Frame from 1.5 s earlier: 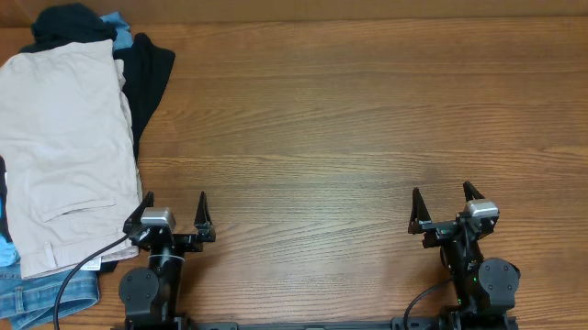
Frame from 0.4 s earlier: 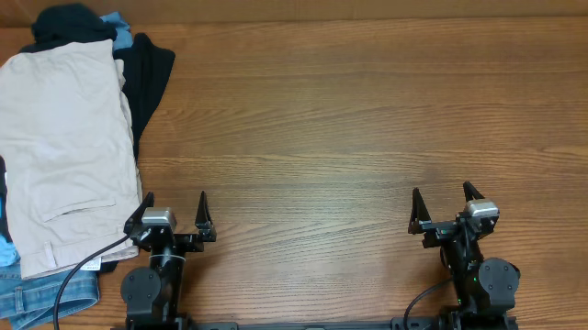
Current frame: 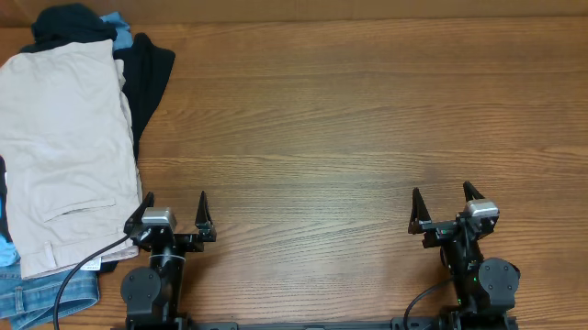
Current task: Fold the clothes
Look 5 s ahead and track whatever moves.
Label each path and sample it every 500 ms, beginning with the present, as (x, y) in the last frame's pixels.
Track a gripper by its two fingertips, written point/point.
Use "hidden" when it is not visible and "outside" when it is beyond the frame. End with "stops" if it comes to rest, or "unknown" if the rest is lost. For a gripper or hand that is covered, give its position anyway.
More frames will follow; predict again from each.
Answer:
beige shorts: (66, 156) (66, 156) (66, 156) (66, 156) (66, 156) (130, 128) (272, 104) (338, 133) (328, 145) (345, 142) (419, 152)
robot's left gripper: (154, 194)/(203, 194) (154, 194)/(203, 194) (141, 211)/(191, 204) (131, 214)/(182, 199) (116, 243)/(147, 230) (138, 179)/(139, 178) (338, 49)/(338, 49) (276, 135)/(280, 135) (267, 133)/(275, 133) (273, 133)/(284, 133) (275, 135)/(287, 135)
robot's right gripper: (416, 190)/(464, 184) (431, 185)/(481, 186) (433, 189)/(480, 193) (415, 180)/(459, 190) (408, 187)/(450, 197) (408, 185)/(450, 194) (408, 183)/(450, 193) (391, 188)/(429, 196) (380, 217)/(392, 222) (387, 226)/(387, 227) (522, 187)/(522, 187)

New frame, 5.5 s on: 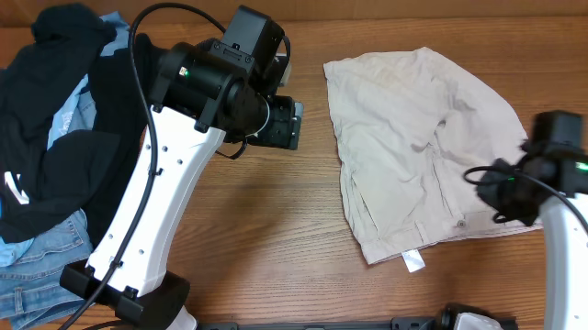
beige shorts: (423, 154) (428, 157) (390, 157) (382, 159) (382, 159) (382, 159) (367, 148) (340, 129) (340, 129) (324, 114) (308, 106)
robot's left gripper: (259, 133)/(297, 136) (253, 132)/(301, 136) (221, 132)/(272, 131) (243, 140)/(281, 142) (273, 219)/(302, 219) (262, 215)/(295, 213) (223, 126)/(234, 121) (261, 165)/(289, 160) (295, 201)/(327, 198) (262, 168)/(285, 153) (204, 145)/(235, 130)
robot's right gripper: (489, 196)/(494, 199) (409, 236)/(414, 238) (313, 207)/(319, 208) (429, 117)/(444, 124) (451, 130)/(468, 138) (451, 134)/(468, 141) (451, 138)/(468, 146) (450, 138)/(468, 146) (450, 139)/(468, 147) (450, 140)/(468, 148) (442, 135)/(467, 146)

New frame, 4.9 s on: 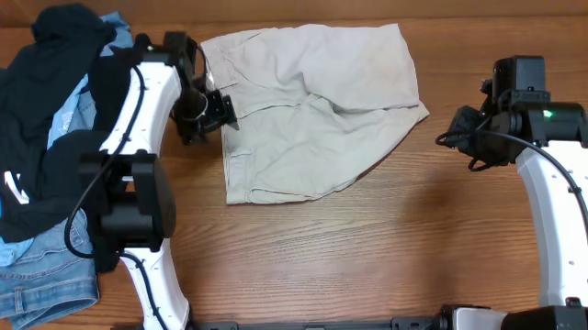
beige shorts: (308, 106) (308, 106) (318, 111) (328, 115) (336, 119) (333, 120) (333, 120) (333, 121) (334, 121) (334, 121) (332, 127)
robot's left gripper: (209, 142)/(238, 128) (223, 166)/(258, 159) (234, 198)/(268, 196) (230, 197)/(263, 196) (222, 200)/(258, 200) (204, 200)/(240, 196) (203, 200)/(240, 196) (203, 204)/(239, 200) (213, 194)/(253, 176) (232, 215)/(261, 188) (236, 201)/(248, 189)
robot's right gripper: (447, 136)/(471, 146) (403, 135)/(422, 144) (397, 131)/(401, 133) (463, 137)/(468, 139) (455, 177)/(472, 186) (420, 210)/(433, 222) (427, 216)/(440, 229) (443, 224)/(443, 224) (451, 221)/(451, 221) stops

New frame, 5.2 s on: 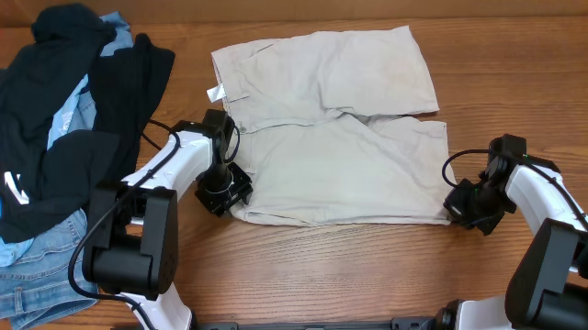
beige shorts: (332, 130) (328, 136) (312, 156) (318, 156) (311, 147) (311, 147) (311, 147) (310, 146) (309, 145) (307, 141) (300, 140)
robot's left gripper: (231, 215)/(245, 203) (235, 216)/(236, 215) (209, 236)/(211, 235) (189, 176)/(192, 174) (166, 150)/(172, 144) (173, 158)/(199, 140) (192, 136)/(215, 137) (200, 141)/(224, 144) (214, 145)/(214, 145) (182, 138)/(183, 138) (180, 141)/(180, 141)
robot's right gripper: (452, 220)/(452, 220) (450, 222)/(450, 222) (480, 193)/(481, 193) (441, 124)/(442, 124) (420, 88)/(420, 88) (414, 100)/(414, 100) (414, 100)/(414, 100) (414, 101)/(414, 101) (415, 101)/(415, 101) (416, 84)/(416, 84) (398, 79)/(398, 79)

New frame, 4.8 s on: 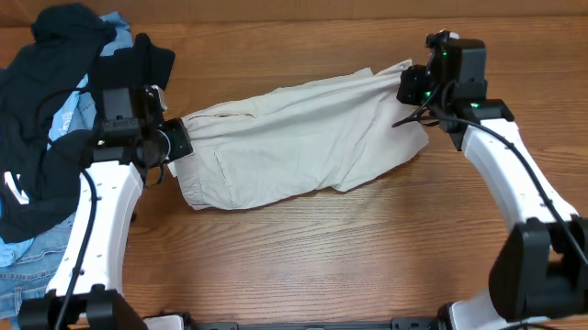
beige shorts: (305, 139) (291, 141) (291, 141) (292, 141) (297, 143) (302, 145) (304, 148) (297, 156) (290, 165) stops
robot's left gripper: (178, 141)/(179, 141) (159, 146)/(185, 136) (155, 148)/(190, 134) (182, 156)/(218, 145) (182, 158)/(218, 147) (180, 157)/(219, 144) (179, 161)/(219, 148) (179, 161)/(219, 148) (190, 163)/(223, 152) (255, 179)/(281, 173) (259, 161)/(276, 157)
robot's right gripper: (406, 76)/(406, 76) (387, 97)/(424, 105) (386, 126)/(417, 139) (381, 131)/(409, 146) (418, 147)/(419, 147) (440, 113)/(441, 113) (285, 177)/(285, 176) (260, 178)/(261, 178) (331, 133)/(365, 117) (364, 131)/(400, 123) (365, 132)/(400, 125)

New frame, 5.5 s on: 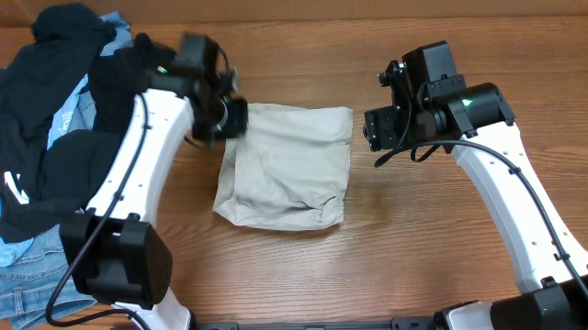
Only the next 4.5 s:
beige shorts: (286, 168) (271, 163) (271, 163) (272, 164) (274, 164) (275, 165) (276, 166) (281, 169) stops
robot's left gripper: (243, 134)/(243, 134) (205, 183)/(219, 181) (249, 97)/(250, 97) (285, 141)/(287, 142) (262, 134)/(267, 132) (219, 92)/(238, 92) (238, 159)/(247, 158) (249, 176)/(255, 176) (200, 145)/(240, 142) (199, 135)/(239, 135)
robot's right gripper: (367, 133)/(402, 126) (367, 137)/(403, 129) (317, 135)/(317, 135) (282, 205)/(282, 205) (284, 203)/(284, 203) (350, 170)/(362, 174) (307, 219)/(318, 221) (348, 180)/(362, 186) (332, 173)/(357, 185) (296, 174)/(326, 186)

